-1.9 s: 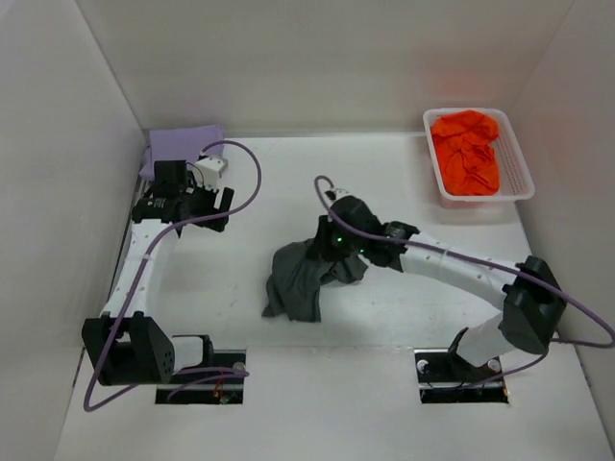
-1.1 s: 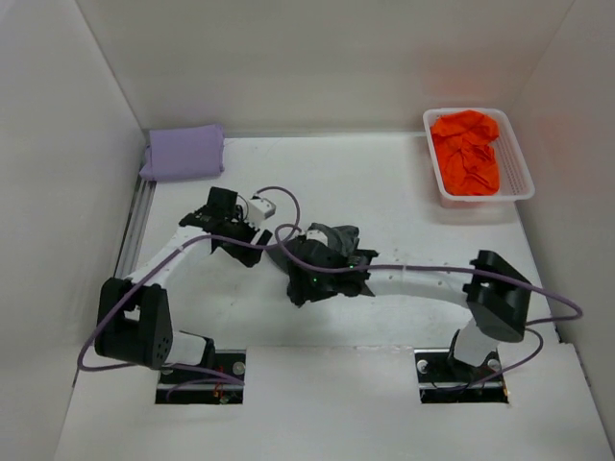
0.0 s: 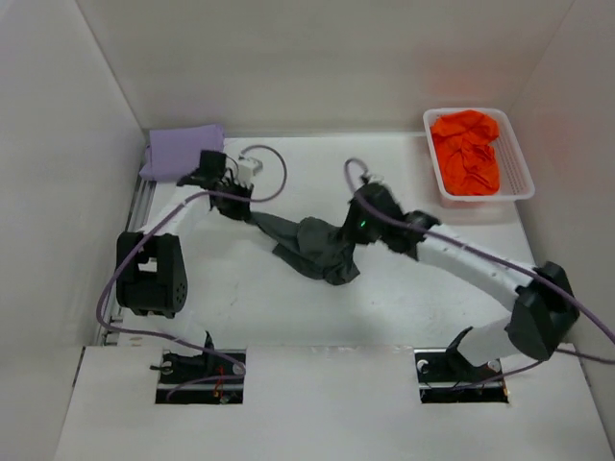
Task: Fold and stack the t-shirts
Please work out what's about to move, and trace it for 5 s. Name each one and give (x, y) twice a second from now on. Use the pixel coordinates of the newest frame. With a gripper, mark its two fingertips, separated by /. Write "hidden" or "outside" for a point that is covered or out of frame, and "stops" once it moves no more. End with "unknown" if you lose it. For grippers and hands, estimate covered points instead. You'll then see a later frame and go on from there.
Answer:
dark grey t-shirt: (311, 248) (304, 245) (297, 241) (305, 124) (314, 203) (316, 240) (316, 241) (313, 241) (312, 240) stops
robot's left gripper: (248, 215)/(250, 216) (191, 156)/(195, 157) (196, 225)/(198, 226) (182, 88)/(186, 89) (211, 235)/(215, 237) (194, 254)/(209, 266) (206, 218)/(220, 232) (218, 205)/(232, 215) (216, 192)/(231, 201) (241, 158)/(258, 169) (242, 172)/(259, 179)
robot's right gripper: (338, 234)/(338, 234) (394, 190)/(394, 190) (384, 247)/(384, 247) (407, 87)/(407, 87) (382, 279)/(383, 280) (384, 285)/(392, 289) (387, 293)/(394, 295) (394, 247)/(396, 248) (388, 200)/(392, 201) (380, 187)/(396, 190) (386, 186)/(403, 186)

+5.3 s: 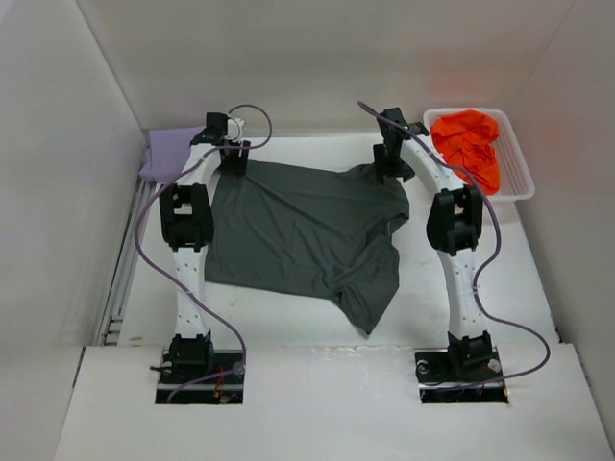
dark grey t-shirt: (307, 234) (304, 231) (304, 231) (305, 231) (305, 231) (311, 230) (311, 224) (310, 221) (308, 228) (307, 236) (307, 229)
robot's left gripper: (224, 169)/(243, 173) (225, 169)/(244, 172) (198, 200)/(217, 219) (195, 249)/(208, 269) (199, 253)/(200, 256) (200, 269)/(201, 271) (210, 231)/(212, 233) (211, 218)/(212, 221) (197, 290)/(198, 293) (200, 250)/(201, 253) (205, 235)/(206, 238)
robot's right gripper: (385, 183)/(403, 181) (379, 182)/(402, 180) (360, 291)/(385, 282) (344, 320)/(368, 311) (358, 318)/(358, 318) (387, 296)/(387, 296) (392, 251)/(392, 251) (384, 238)/(384, 238) (370, 322)/(370, 322) (375, 270)/(375, 270) (379, 247)/(379, 247)

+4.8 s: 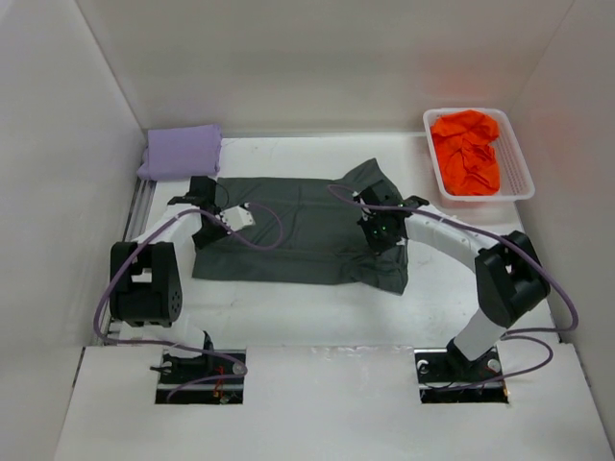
dark grey t-shirt: (307, 230) (307, 228) (307, 228) (307, 228) (310, 229) (310, 256) stops
robot's left gripper: (204, 240)/(205, 243) (207, 224)/(209, 228) (188, 206)/(199, 226) (203, 245)/(210, 264) (203, 257)/(204, 260) (201, 289)/(202, 296) (177, 249)/(187, 270) (207, 249)/(214, 267) (210, 261)/(212, 264) (200, 251)/(207, 264) (194, 181)/(211, 192)
robot's right gripper: (376, 252)/(376, 252) (377, 241)/(379, 240) (398, 233)/(415, 234) (387, 274)/(402, 280) (401, 273)/(401, 273) (400, 309)/(402, 310) (408, 281)/(420, 288) (380, 259)/(395, 262) (374, 263)/(385, 265) (376, 260)/(388, 262) (374, 160)/(393, 165)

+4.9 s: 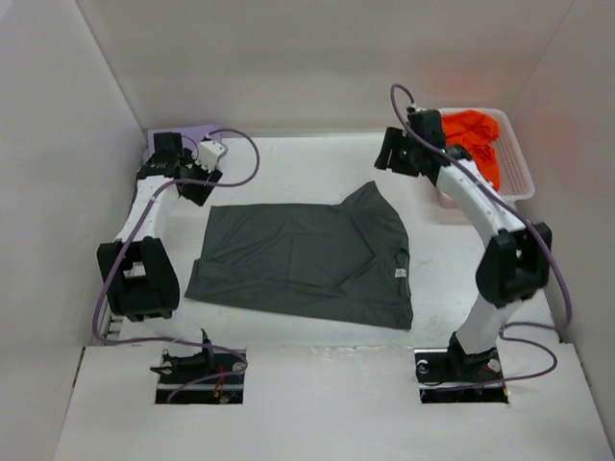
dark grey t-shirt: (308, 259) (308, 259) (308, 259) (306, 262) (306, 270) (306, 277) (306, 277) (303, 277) (301, 284) stops
robot's left gripper: (191, 185)/(207, 197) (203, 200)/(220, 202) (214, 202)/(219, 202) (212, 206)/(214, 207) (202, 232)/(204, 233) (196, 234)/(203, 239) (237, 190)/(250, 209) (222, 212)/(238, 225) (208, 216)/(225, 227) (193, 220)/(211, 229) (189, 213)/(207, 222)
robot's right gripper: (376, 165)/(394, 169) (370, 187)/(388, 191) (370, 186)/(376, 188) (369, 209)/(369, 209) (387, 268)/(387, 268) (384, 274)/(388, 275) (384, 257)/(390, 258) (351, 256)/(362, 257) (343, 284)/(348, 284) (339, 304)/(346, 304) (389, 252)/(407, 260)

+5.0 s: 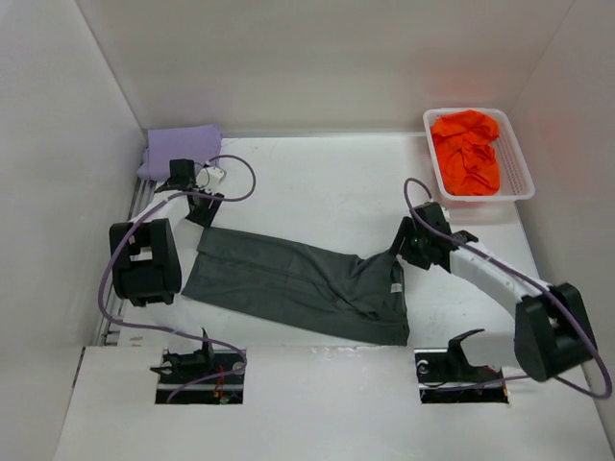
dark grey t-shirt: (302, 288) (302, 288) (310, 252) (306, 235) stops
robot's left gripper: (189, 213)/(207, 222) (196, 225)/(199, 226) (179, 228)/(188, 232) (199, 227)/(216, 235) (207, 232)/(222, 241) (213, 239)/(229, 250) (217, 245)/(230, 254) (229, 254)/(233, 258) (231, 258)/(235, 261) stops
robot's right gripper: (389, 252)/(407, 260) (388, 264)/(393, 266) (373, 189)/(375, 189) (376, 179)/(393, 183) (385, 208)/(398, 214) (369, 140)/(374, 142) (373, 186)/(390, 192) (388, 189)/(401, 199) (388, 180)/(401, 192) (390, 207)/(402, 221) (392, 208)/(404, 221)

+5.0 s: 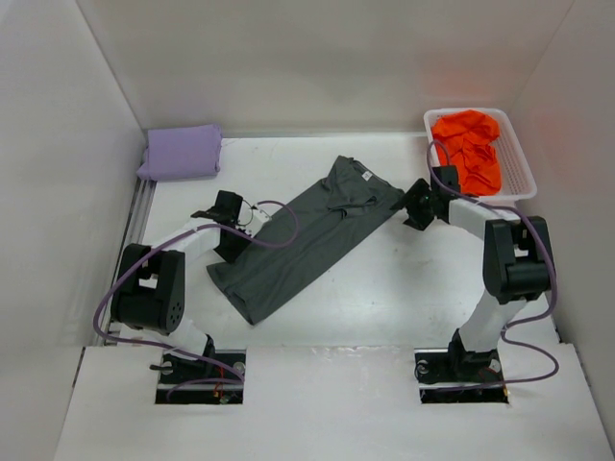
robot's right gripper: (392, 208)/(404, 221) (391, 178)/(406, 192) (401, 192)/(420, 200) (397, 195)/(417, 199) (400, 196)/(407, 197) (410, 203)/(423, 208) (403, 207)/(416, 212) (403, 208)/(417, 213) (401, 198)/(419, 204) (399, 193)/(417, 196) (398, 198)/(416, 199)

